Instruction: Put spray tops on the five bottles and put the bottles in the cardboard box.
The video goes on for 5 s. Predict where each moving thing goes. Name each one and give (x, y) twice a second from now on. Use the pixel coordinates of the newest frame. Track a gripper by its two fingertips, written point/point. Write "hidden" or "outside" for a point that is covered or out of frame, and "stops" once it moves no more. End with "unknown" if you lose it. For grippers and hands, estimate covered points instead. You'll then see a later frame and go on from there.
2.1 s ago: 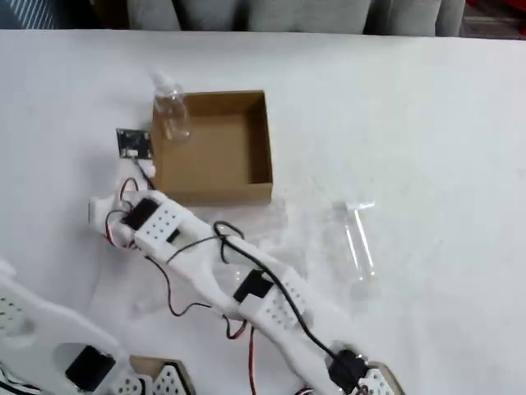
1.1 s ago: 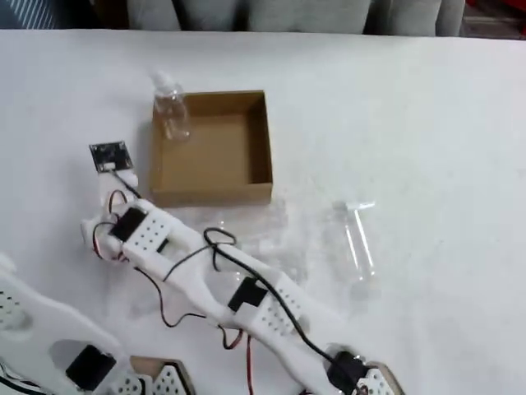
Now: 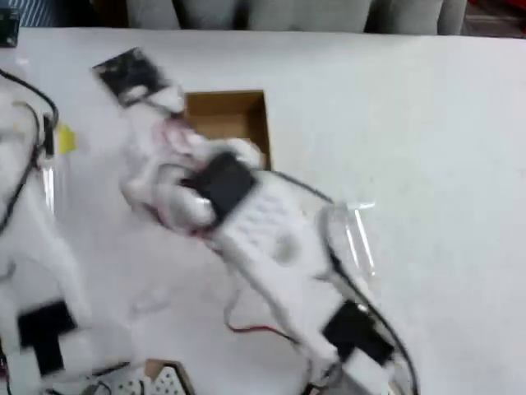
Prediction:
clear plastic bottle: (53, 171) (145, 183) (193, 187) (210, 187) (215, 189) (214, 190) (214, 190) (214, 190) (214, 192) (216, 196) (216, 196)
white spray top: hidden (281, 150) (365, 129) (319, 43) (250, 26) (213, 44) (208, 63) (197, 93) (210, 143) stops
left gripper: (35, 136)/(65, 125) (127, 173)/(171, 175) (174, 170)/(226, 187) (185, 171)/(235, 182) (191, 171)/(237, 183) (192, 171)/(237, 185) (192, 171)/(237, 185) (192, 171)/(237, 185) (190, 171)/(239, 182) (194, 173)/(241, 184) (194, 173)/(241, 184)
right gripper: (140, 175)/(155, 166) (268, 163)/(301, 151) (341, 142)/(385, 128) (292, 43)/(341, 36) (228, 33)/(269, 22) (196, 59)/(230, 44) (192, 74)/(224, 60) (182, 104)/(212, 89) (182, 157)/(236, 120) (260, 167)/(275, 156) (277, 209)/(285, 207)

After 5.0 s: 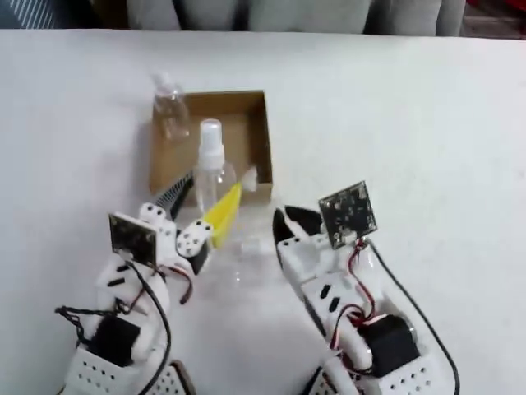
clear plastic bottle: (216, 196) (215, 170) (221, 178) (227, 185) (202, 162) (183, 140) (173, 134) (173, 135) (173, 129) (171, 129) (169, 137)
white spray top: (211, 146) (205, 117) (199, 142) (193, 168) (172, 146) (169, 120) (166, 112) (173, 111) (172, 105) (169, 104) (163, 104)
left gripper: (194, 173)/(241, 184) (188, 147)/(239, 154) (188, 163)/(241, 172) (188, 179)/(243, 190) (170, 157)/(221, 164) (158, 132)/(205, 136) (153, 131)/(194, 135) (156, 130)/(198, 135) (155, 123)/(196, 126) (154, 123)/(192, 128) (151, 124)/(188, 128)
right gripper: (277, 209)/(285, 207) (228, 235)/(235, 230) (226, 232)/(234, 225) (223, 230)/(233, 220) (221, 238)/(226, 232) (233, 228)/(239, 225) stops

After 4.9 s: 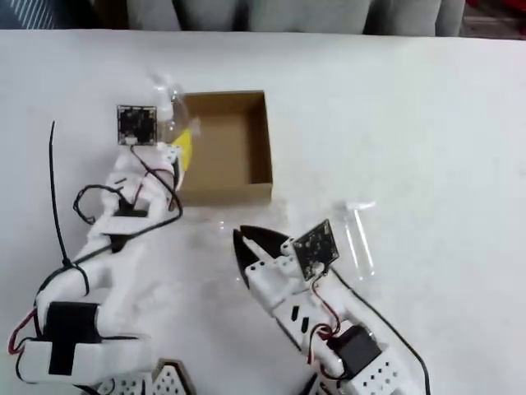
left gripper: (151, 124)/(188, 128) (150, 124)/(187, 128) (151, 124)/(188, 128) (151, 123)/(188, 125) (151, 123)/(188, 124) (151, 126)/(188, 128) (151, 127)/(188, 130) (147, 131)/(190, 135) (146, 132)/(191, 136) (138, 141)/(181, 145) (102, 174)/(135, 176)

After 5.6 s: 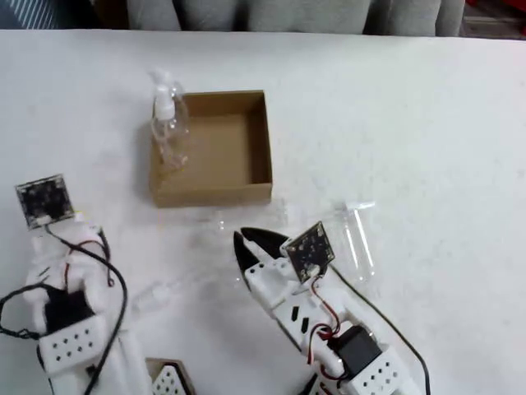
clear plastic bottle: (245, 221) (245, 221) (245, 221) (245, 221) (225, 220) (178, 220) (159, 216) (141, 213) (131, 216) stops
left gripper: (58, 212)/(80, 212) (59, 230)/(81, 226) (59, 232)/(81, 226) (59, 232)/(81, 226) (47, 235)/(67, 228) (21, 232)/(41, 221) (43, 234)/(64, 223) (65, 236)/(86, 226) (104, 225)/(131, 215) (125, 221)/(150, 213) (121, 225)/(161, 207)
right gripper: (235, 230)/(242, 228) (250, 224)/(256, 221) (276, 233)/(286, 230) (311, 236)/(323, 235) (271, 238)/(282, 233) (210, 228)/(224, 221) (199, 241)/(212, 234) (189, 254)/(199, 247) (189, 260)/(197, 253) stops

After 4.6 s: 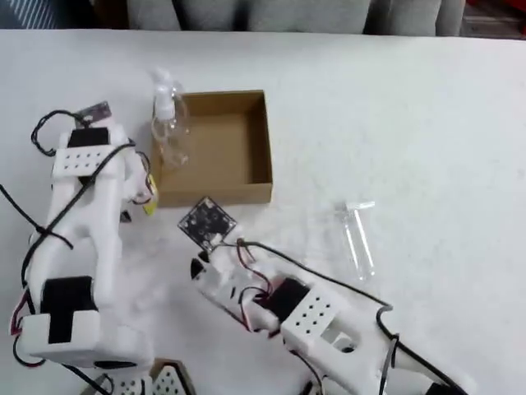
clear plastic bottle: (131, 219) (131, 219) (131, 219) (129, 219) (123, 219) (120, 222) (120, 228) (119, 236) (123, 236) (136, 233) (141, 230)
left gripper: (127, 221)/(151, 214) (120, 225)/(164, 206) (113, 240)/(151, 219) (102, 240)/(142, 218) (103, 228)/(140, 208) (105, 231)/(142, 209) (106, 231)/(142, 213) (110, 228)/(147, 228) (111, 226)/(151, 230) (112, 224)/(160, 228) (113, 221)/(164, 217)

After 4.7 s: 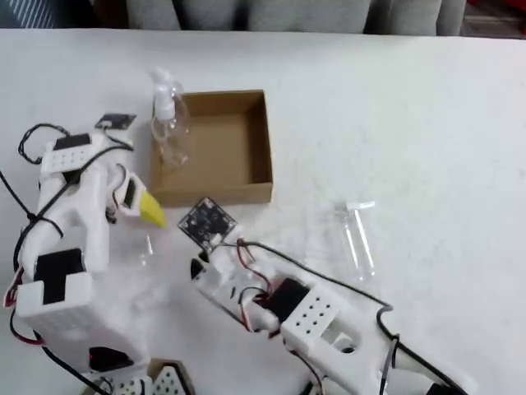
assembled spray bottle: (171, 104) (171, 103) (172, 102) (173, 99) (176, 95) stops
clear plastic bottle: (141, 231) (140, 230) (132, 230) (124, 229) (124, 229) (112, 222) (73, 212) (6, 222) (0, 245) (0, 240) hidden
left gripper: (113, 223)/(164, 227) (113, 222)/(162, 215) (111, 224)/(154, 214) (107, 221)/(150, 212) (107, 216)/(150, 205) (101, 207)/(135, 201) (62, 194)/(88, 187) (0, 189)/(10, 180) outside outside outside
right gripper: (193, 259)/(200, 253) (193, 259)/(200, 253) (193, 259)/(200, 253) (193, 259)/(200, 253) (193, 259)/(200, 253) (192, 266)/(199, 259) (189, 294)/(194, 277) (176, 328)/(175, 288) (157, 311)/(150, 267) (155, 304)/(150, 266) (165, 299)/(164, 274)

